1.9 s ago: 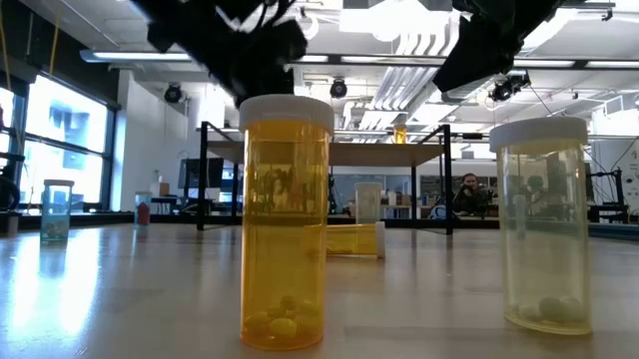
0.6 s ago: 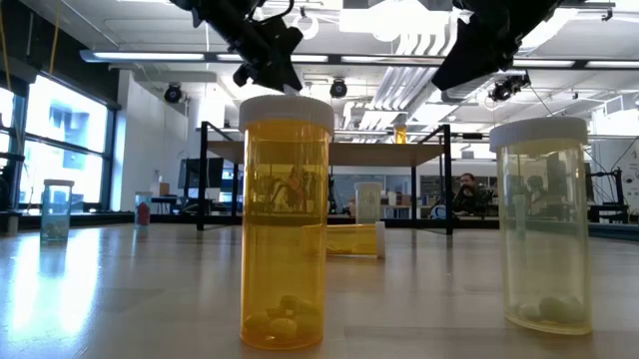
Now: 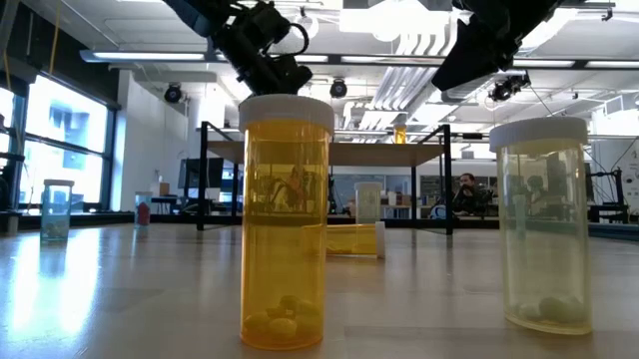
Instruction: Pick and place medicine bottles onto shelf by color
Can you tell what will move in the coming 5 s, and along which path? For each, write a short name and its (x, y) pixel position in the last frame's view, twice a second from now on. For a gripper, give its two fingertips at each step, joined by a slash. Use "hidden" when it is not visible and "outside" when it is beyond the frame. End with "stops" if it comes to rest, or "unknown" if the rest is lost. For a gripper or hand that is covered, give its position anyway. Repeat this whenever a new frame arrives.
robot's left gripper: (293, 129)/(301, 127) (293, 133)/(302, 131) (295, 133)/(306, 129) (297, 107)/(308, 102) (304, 57)/(312, 49) (305, 74)/(310, 63) (299, 66)/(301, 49) (295, 43)/(295, 25) (293, 48)/(294, 30) stops
robot's right gripper: (434, 85)/(439, 89) (433, 85)/(439, 89) (434, 85)/(439, 89) (434, 85)/(439, 90) (434, 85)/(439, 89) (436, 75)/(442, 79) (456, 34)/(463, 43) (479, 10)/(488, 20) (517, 91)/(531, 93) (527, 133)/(541, 136) (517, 150)/(527, 156)

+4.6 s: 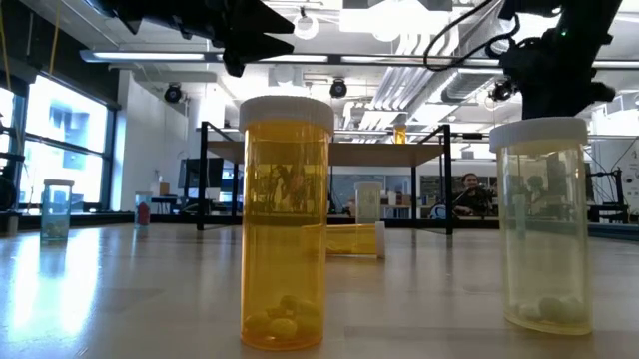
blue pill bottle: (519, 212) (519, 212) (519, 212) (519, 212) (519, 212) (519, 212) (507, 211) (478, 189) (427, 134) (403, 88) (389, 64)
robot's right gripper: (525, 139)/(538, 144) (509, 151)/(519, 157) (501, 177)/(516, 177) (501, 190)/(515, 187) (502, 205)/(516, 200) (505, 205)/(514, 202) (504, 200)/(511, 199) (483, 176)/(490, 178) (425, 118)/(431, 123) (396, 70)/(401, 75) (395, 47)/(401, 51)

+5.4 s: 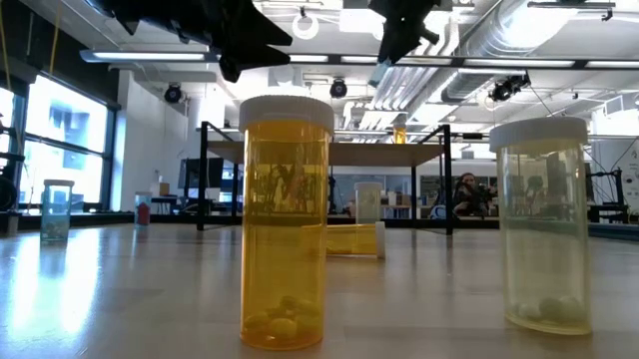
blue pill bottle: (380, 72) (360, 109) (351, 128) (353, 132) stops
robot's left gripper: (290, 59)/(291, 43) (290, 59)/(291, 43) (290, 59)/(291, 43) (290, 59)/(291, 43) (290, 59)/(291, 43) (290, 59)/(291, 43) (289, 60)/(291, 45) (289, 63)/(290, 47) (285, 71)/(286, 56) (257, 109)/(258, 93) (238, 90)/(234, 71)
robot's right gripper: (379, 66)/(385, 69) (361, 102)/(365, 103) (350, 121)/(352, 121) (354, 127)/(356, 127) (353, 127)/(356, 127) (354, 129)/(357, 129) (353, 130)/(356, 130) (350, 131)/(355, 130) (359, 100)/(364, 102) (380, 72)/(381, 78) (406, 91)/(406, 98)

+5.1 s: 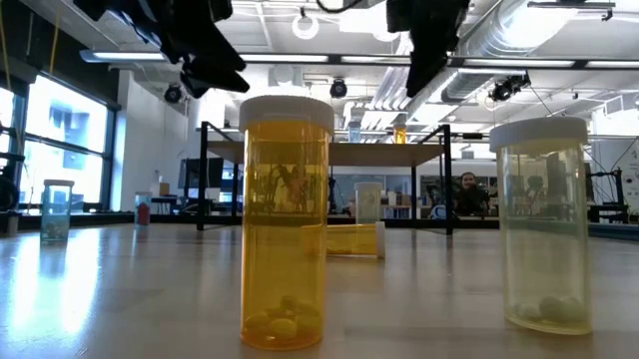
pale yellow pill bottle: (368, 209) (368, 209) (368, 209) (368, 209) (368, 209) (368, 209) (368, 209) (368, 209) (362, 187) (346, 132) (330, 77)
robot's left gripper: (249, 89)/(245, 70) (290, 112)/(286, 99) (327, 133)/(325, 123) (346, 165)/(347, 159) (367, 179)/(367, 171) (367, 180)/(368, 173) (367, 187)/(369, 182) (382, 203)/(385, 201) (381, 204)/(383, 203) (372, 171)/(373, 168) (337, 67)/(338, 59)
robot's right gripper: (410, 89)/(411, 96) (405, 75)/(408, 83) (400, 72)/(405, 77) stops

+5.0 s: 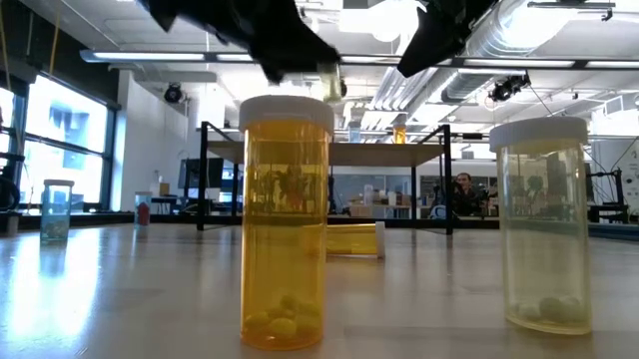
pale yellow pill bottle: (330, 77) (269, 84) hidden hidden hidden hidden hidden hidden hidden hidden hidden
robot's left gripper: (337, 67)/(338, 59) (269, 77)/(274, 74) (246, 107)/(252, 106) (248, 114)/(254, 113) (249, 128)/(255, 127) (248, 127)/(255, 127) (249, 127)/(256, 126) (250, 123)/(261, 122) (250, 105)/(261, 102) (244, 69)/(252, 62) (246, 57)/(250, 46)
robot's right gripper: (399, 72)/(404, 77) (399, 72)/(404, 77) (398, 70)/(403, 76) (398, 70)/(403, 75) (398, 70)/(403, 75) (398, 70)/(403, 75) (398, 70)/(403, 76) (398, 70)/(403, 76) (399, 71)/(403, 76) (413, 71)/(415, 77) (473, 84)/(470, 91)

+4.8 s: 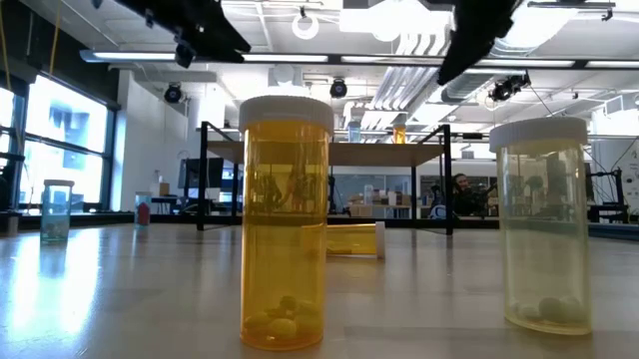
robot's left gripper: (244, 60)/(250, 51) (249, 45)/(250, 31) (247, 38)/(247, 23) (246, 42)/(245, 26) (245, 42)/(245, 27) (245, 46)/(246, 32) (245, 46)/(246, 32) (245, 47)/(246, 32) (240, 54)/(242, 40) (240, 54)/(241, 41) (235, 62)/(236, 49)
robot's right gripper: (444, 78)/(443, 85) (497, 100)/(495, 106) (565, 141)/(569, 143) (613, 140)/(620, 139) outside outside outside outside outside outside (562, 134)/(561, 142)

